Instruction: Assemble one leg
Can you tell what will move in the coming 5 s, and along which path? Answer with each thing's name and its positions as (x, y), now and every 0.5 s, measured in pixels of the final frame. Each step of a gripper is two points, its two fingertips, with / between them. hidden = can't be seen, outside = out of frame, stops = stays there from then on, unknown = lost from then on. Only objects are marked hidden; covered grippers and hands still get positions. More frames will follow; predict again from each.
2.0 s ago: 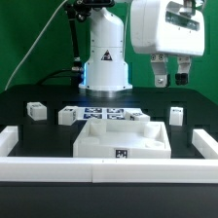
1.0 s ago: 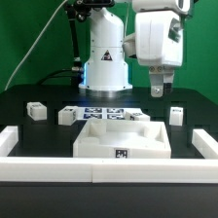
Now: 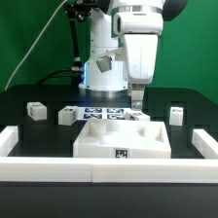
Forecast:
white square tabletop: (123, 140) (123, 140) (123, 140) (122, 141) (122, 142) (122, 143) (127, 144) (142, 145) (157, 146) (162, 146) (162, 146)
gripper: (135, 110)/(132, 106) (135, 111)/(133, 107) (128, 123)/(129, 116) (125, 134)/(126, 125) (126, 134)/(127, 129) (126, 132)/(126, 131) (125, 132)/(125, 131) (126, 131)/(126, 130) (143, 135)/(143, 134) (153, 136)/(153, 135) (154, 141)/(151, 131)

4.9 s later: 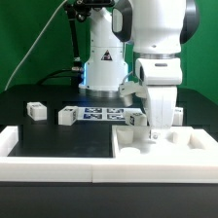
gripper: (154, 140)/(151, 132) (155, 142)/(150, 130) (155, 118)/(152, 110) (149, 120)/(155, 111) (146, 116)/(170, 111) (157, 114)/(187, 112) (164, 113)/(194, 113) (160, 112)/(189, 113) (160, 111)/(189, 112) (161, 116)/(189, 117) (162, 118)/(187, 119)

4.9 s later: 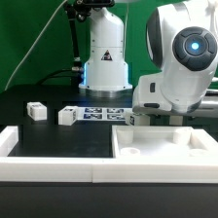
white table leg with tags: (176, 116) (173, 115) (172, 114) (172, 101) (173, 104) (177, 92) (184, 95) (183, 96) (180, 93) (189, 95) (197, 99)
gripper: (161, 118)/(188, 119) (168, 118)/(181, 119) (167, 114)/(179, 115) (167, 99)/(180, 99) (167, 107)/(180, 106) (170, 88)/(185, 87) (178, 81)/(194, 80) (175, 81)/(189, 80) (174, 80)/(189, 79) (185, 80)/(201, 79) (190, 80)/(206, 79)

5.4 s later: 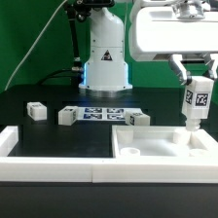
white table leg with tags: (197, 102) (199, 112) (201, 122) (202, 133) (202, 133) (202, 133) (202, 133) (202, 133) (202, 133) (201, 132) (200, 132)
gripper: (191, 83)/(207, 83) (198, 100)/(215, 99) (194, 110)/(211, 109) (196, 116)/(212, 115) (185, 118)/outside (187, 106)/outside (185, 113)/outside (186, 112)/outside (186, 118)/outside (188, 125)/outside (197, 124)/(214, 121)

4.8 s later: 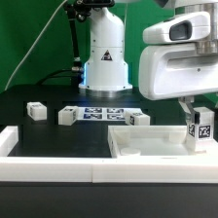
gripper: (196, 124)/(215, 121) (196, 124)/(214, 122) (190, 124)/(210, 124) (191, 121)/(206, 124) (187, 120)/(213, 126) (183, 121)/outside (182, 126)/outside (179, 129)/(211, 125) (188, 128)/(203, 126) (187, 128)/(206, 128) (196, 127)/(212, 130)

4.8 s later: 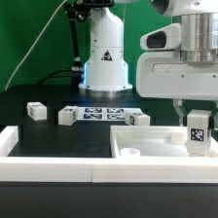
white table leg with tags: (199, 135) (202, 135) (202, 135) (203, 135) (203, 135) (202, 135) (201, 135) (202, 136) (203, 136) stops
gripper: (191, 127)/(210, 129) (200, 126)/(212, 130) (195, 125)/(216, 132) (184, 126)/outside (183, 127)/outside (187, 128)/outside (193, 127)/(213, 127) (192, 127)/(209, 130) (196, 126)/(205, 130) (192, 125)/(210, 132) (188, 125)/outside

